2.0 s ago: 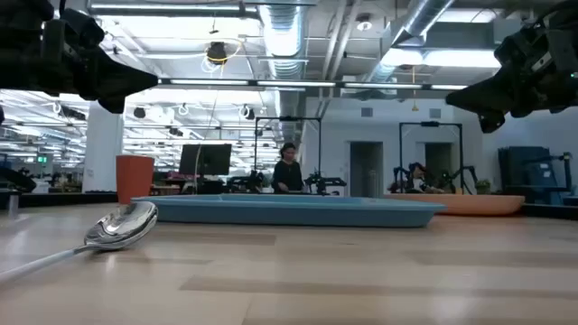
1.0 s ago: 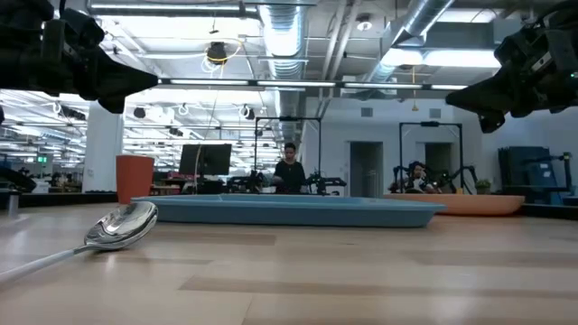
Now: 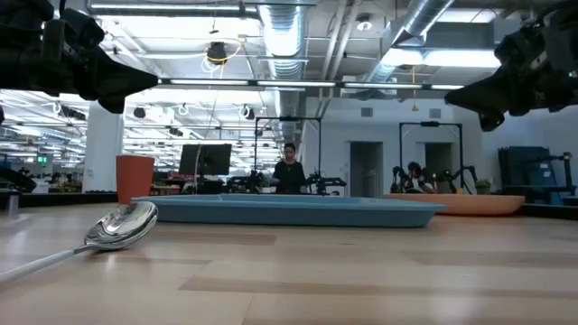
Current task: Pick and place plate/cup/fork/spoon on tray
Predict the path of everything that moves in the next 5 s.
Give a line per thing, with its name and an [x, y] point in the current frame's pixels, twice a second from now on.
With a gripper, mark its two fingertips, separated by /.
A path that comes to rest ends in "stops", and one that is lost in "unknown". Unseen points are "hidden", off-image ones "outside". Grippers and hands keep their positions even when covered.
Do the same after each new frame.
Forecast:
blue tray: [289, 210] [289, 210] [289, 210] [289, 210] [287, 210] [284, 210] [277, 210] [271, 203] [266, 186] [274, 176] [278, 175]
robot's right gripper: [445, 90]/[444, 93] [443, 50]/[442, 52] [408, 105]/[408, 106] [395, 164]/[403, 170] [386, 197]/[403, 202] [381, 213]/[390, 215] [373, 206]/[380, 208] [360, 190]/[366, 192] [342, 157]/[347, 158] [338, 139]/[341, 140] [326, 124]/[327, 124]

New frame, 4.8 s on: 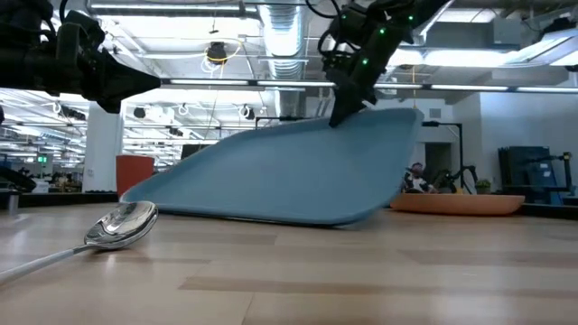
blue tray: [284, 172] [270, 178] [263, 192] [257, 200] [252, 204] [248, 209] [245, 211] [247, 213] [251, 215] [255, 216] [256, 217]
metal spoon: [98, 237] [98, 237] [98, 237] [95, 238] [90, 238] [85, 238] stops
robot's right gripper: [331, 124]/[332, 124] [310, 135]/[310, 135] [303, 167]/[302, 166] [293, 171]/[292, 170] [290, 170]/[289, 169] [288, 180]/[287, 179] [290, 191]/[289, 190] [305, 199]/[304, 198] [304, 207]/[303, 206] [304, 208]/[303, 205] [303, 200]/[301, 196]

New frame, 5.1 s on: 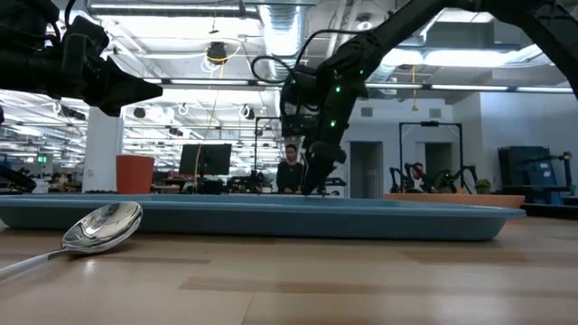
blue tray: [256, 217] [256, 217] [256, 217] [268, 216] [279, 216] stops
robot's left gripper: [161, 94]/[161, 94] [161, 93]/[161, 93] [161, 102]/[161, 102] [163, 116]/[163, 116] stops
robot's right gripper: [303, 192]/[302, 188] [348, 163]/[347, 163] [386, 202]/[386, 202] [408, 213]/[408, 213] [412, 212]/[412, 212] [400, 198]/[400, 197] [370, 190]/[370, 190] [446, 180]/[446, 180] outside outside outside

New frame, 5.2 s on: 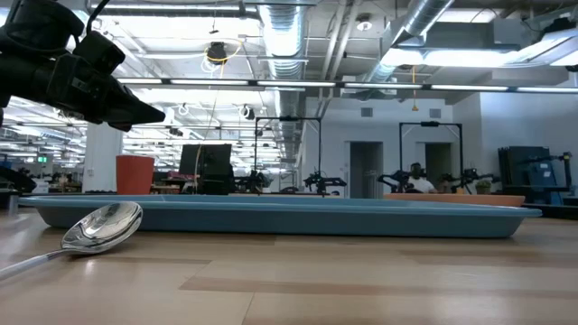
metal fork: hidden hidden hidden hidden hidden hidden [394, 159] [401, 193] [404, 198] [405, 203] [402, 205]
robot's right gripper: outside outside outside outside outside outside [399, 168]/[402, 168] [415, 207]/[418, 207] [413, 205]/[415, 205] [416, 209]/[419, 209] [416, 214]/[419, 213]

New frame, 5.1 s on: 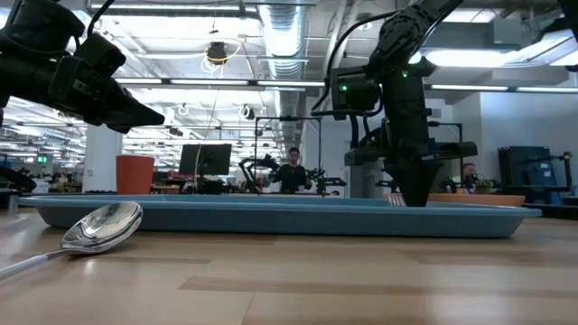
robot's left gripper: [163, 120]/[163, 120] [163, 120]/[163, 120] [163, 120]/[163, 120] [163, 120]/[163, 120] [163, 120]/[163, 120] [163, 120]/[163, 120] [164, 120]/[164, 120] [164, 118]/[164, 118] [165, 115]/[165, 115] [182, 108]/[182, 108] [170, 135]/[170, 135]
robot's right gripper: [416, 214]/[419, 213] [417, 214]/[420, 214] [414, 214]/[421, 213] [414, 214]/[421, 213] [414, 214]/[421, 213] [409, 215]/[425, 213] [416, 191]/[433, 190] [393, 181]/[393, 181] [369, 124]/[369, 124] [397, 120]/[397, 120] [395, 109]/[395, 109]

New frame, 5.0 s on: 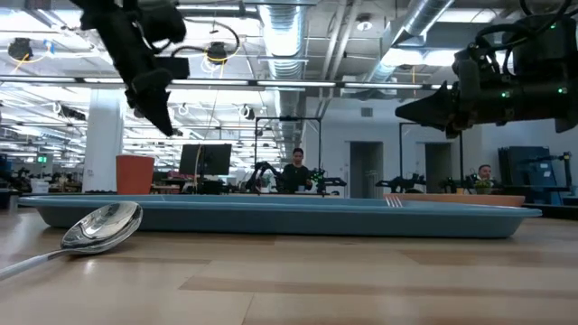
orange cup: [135, 180] [135, 180] [134, 180] [132, 179] [133, 175] [139, 164] [150, 155] [165, 150] [167, 153] [170, 159] [182, 157]
robot's left gripper: [170, 135]/[170, 135] [152, 147]/[152, 148] [145, 149]/[147, 155] [134, 155]/[137, 159] [134, 157]/[135, 159] [135, 152]/[135, 152] [146, 129]/[146, 129] [160, 125]/[160, 125] [166, 122]/[166, 122] [164, 134]/[164, 134] [176, 132]/[176, 132]

